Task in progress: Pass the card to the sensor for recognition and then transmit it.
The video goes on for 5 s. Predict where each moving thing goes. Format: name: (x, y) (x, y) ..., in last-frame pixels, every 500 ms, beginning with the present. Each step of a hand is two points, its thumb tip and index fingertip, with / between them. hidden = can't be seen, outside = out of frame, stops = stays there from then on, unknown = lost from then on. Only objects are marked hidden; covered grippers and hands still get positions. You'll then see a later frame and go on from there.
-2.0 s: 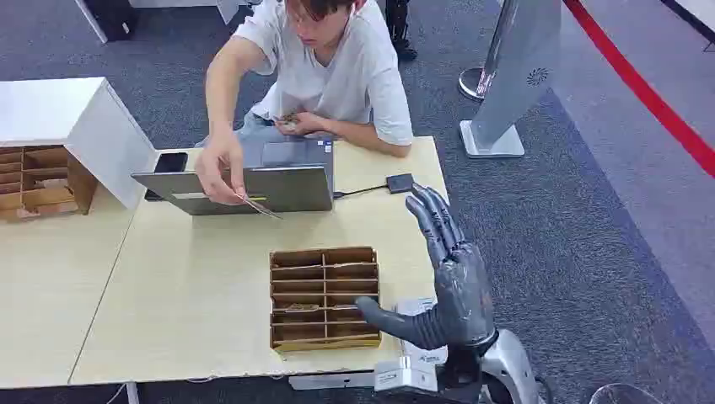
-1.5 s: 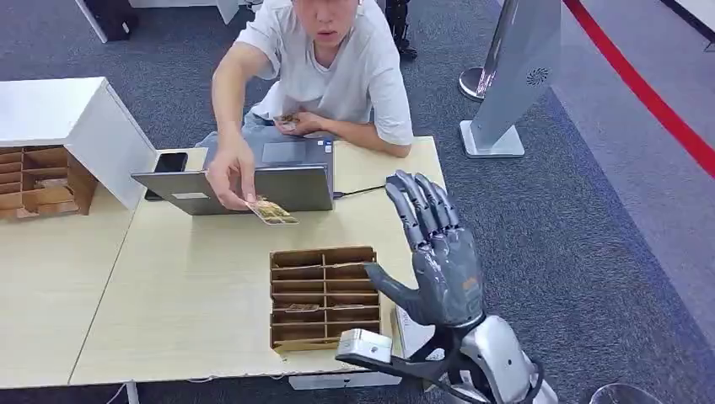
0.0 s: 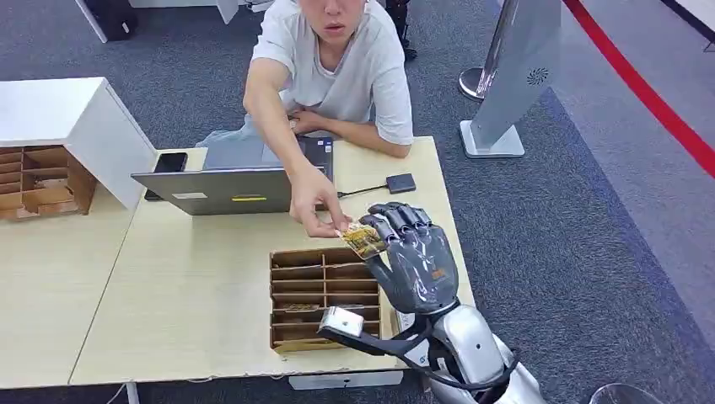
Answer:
gold printed card: (363, 240) (364, 238) (366, 243) (372, 257) (393, 279) (401, 295) (410, 303) (419, 310) (427, 316) stops
grey robot hand: (368, 257)/(362, 220) (370, 240)/(365, 229) (374, 245)/(369, 234) (383, 258)/(380, 246) (402, 281)/(402, 267) (410, 296)/(410, 283) (417, 305)/(415, 292) (424, 314)/(420, 300) (431, 322)/(425, 307) stops
human hand on the left: (342, 228)/(338, 235) (333, 215)/(333, 246) (295, 117)/(290, 134) (288, 112)/(280, 130) (289, 110)/(279, 130) (289, 111)/(279, 131) (287, 112)/(278, 133) stops
human hand on the right: (292, 116)/(289, 125) (283, 116)/(281, 126) (286, 118)/(282, 129) (282, 117)/(283, 132) (281, 115)/(284, 133) (280, 114)/(283, 133) (279, 112)/(282, 132) stops

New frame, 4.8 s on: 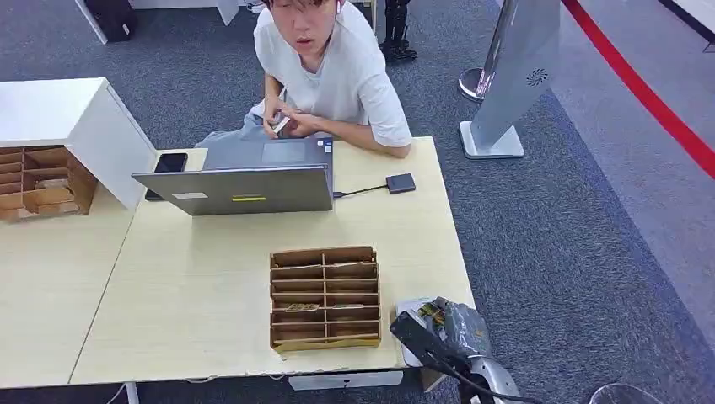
gold printed card: (430, 317) (430, 317) (430, 316) (430, 310) (430, 301) (433, 282) (422, 281) (411, 280) (397, 268) (380, 247) (365, 233)
grey robot hand: (432, 323)/(427, 309) (431, 323)/(427, 308) (431, 320)/(428, 307) (432, 311)/(432, 299) (437, 301)/(433, 291) (439, 285)/(438, 275) (431, 283)/(430, 272) (422, 282)/(421, 270) (410, 268)/(409, 257) (390, 247)/(389, 235) (371, 241)/(372, 214)
human hand on the left: (284, 113)/(276, 136) (281, 114)/(274, 137) (279, 113)/(271, 134) (279, 113)/(271, 134) (279, 110)/(271, 132) (285, 113)/(280, 132) (276, 116)/(284, 129) (267, 119)/(287, 126) (298, 166)/(320, 173) (341, 219)/(361, 210) (349, 230)/(364, 215)

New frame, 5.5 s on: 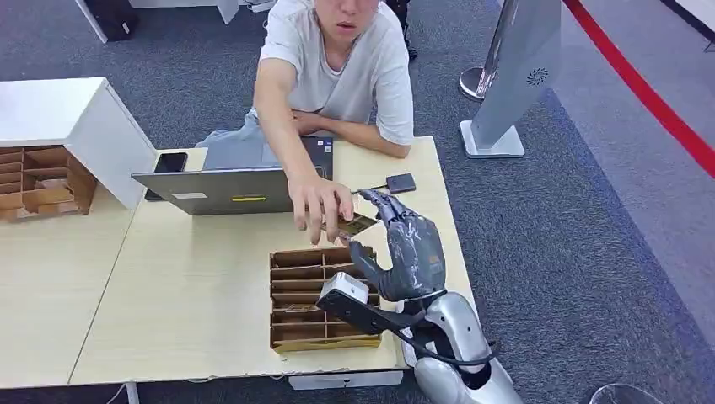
gold printed card: (351, 225) (314, 172) (276, 118) (270, 105) (268, 111) (261, 110) (279, 113) (287, 116) stops
grey robot hand: (354, 244)/(360, 192) (345, 260)/(366, 191) (336, 275)/(373, 190) (341, 301)/(374, 204) (336, 326)/(363, 226) (319, 332)/(345, 240) (327, 329)/(336, 248) (331, 331)/(331, 255) (334, 334)/(331, 260) (338, 333)/(332, 267) (339, 333)/(332, 271)
human hand on the left: (337, 224)/(349, 219) (307, 168)/(308, 175) (276, 111)/(267, 130) (269, 97)/(258, 119) (266, 106)/(254, 121) (260, 106)/(247, 116) (272, 108)/(269, 121) (278, 109)/(279, 125) (289, 109)/(283, 128) stops

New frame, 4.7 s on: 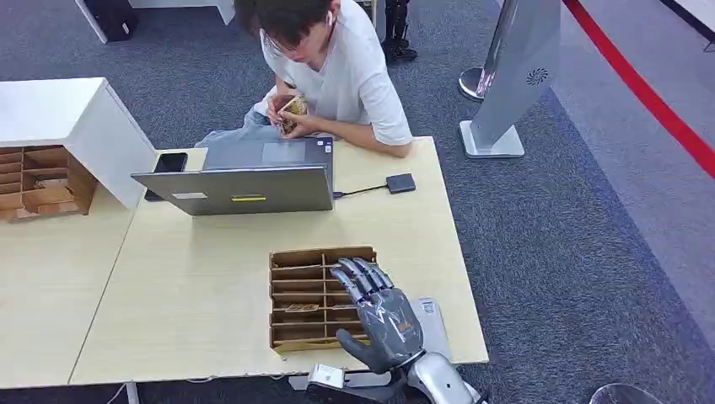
pale yellow card: (350, 308) (350, 308) (350, 308) (350, 308) (350, 308) (350, 308) (350, 308) (350, 309) (350, 309) (349, 309) (338, 298)
grey robot hand: (338, 333)/(332, 270) (340, 333)/(333, 272) (344, 334)/(336, 284) (343, 334)/(337, 291) (343, 330)/(336, 287) (343, 327)/(336, 286) (342, 324)/(336, 286) (345, 317)/(341, 300) (345, 314)/(343, 304) (345, 312)/(343, 304) (340, 304)/(337, 295)
human hand on the left: (285, 103)/(279, 123) (290, 106)/(280, 127) (293, 107)/(283, 129) (294, 106)/(283, 128) (287, 101)/(277, 122) (291, 102)/(278, 123) (298, 106)/(281, 127) (299, 107)/(281, 127) (292, 96)/(279, 119) (297, 106)/(280, 127) (304, 109)/(284, 127)
human hand on the right: (280, 113)/(283, 134) (281, 116)/(284, 134) (282, 122)/(286, 135) stops

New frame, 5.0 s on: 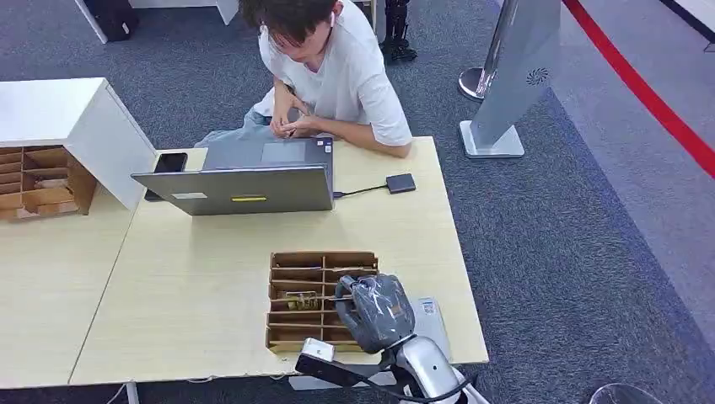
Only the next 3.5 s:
pale yellow card: (338, 298) (331, 283) (327, 271) (327, 266) (325, 257) (324, 250) (324, 236) (324, 222)
grey robot hand: (340, 304)/(337, 295) (337, 297)/(336, 287) (338, 289)/(338, 277) (341, 284)/(339, 272) (339, 277)/(337, 265) (335, 268)/(333, 256) (334, 251)/(332, 240) (333, 234)/(331, 224)
human hand on the left: (304, 109)/(284, 127) (305, 110)/(283, 127) (300, 109)/(278, 126) (272, 105)/(254, 119) (251, 115)/(236, 122) (276, 165)/(257, 194) (294, 184)/(281, 207) (311, 203)/(304, 219)

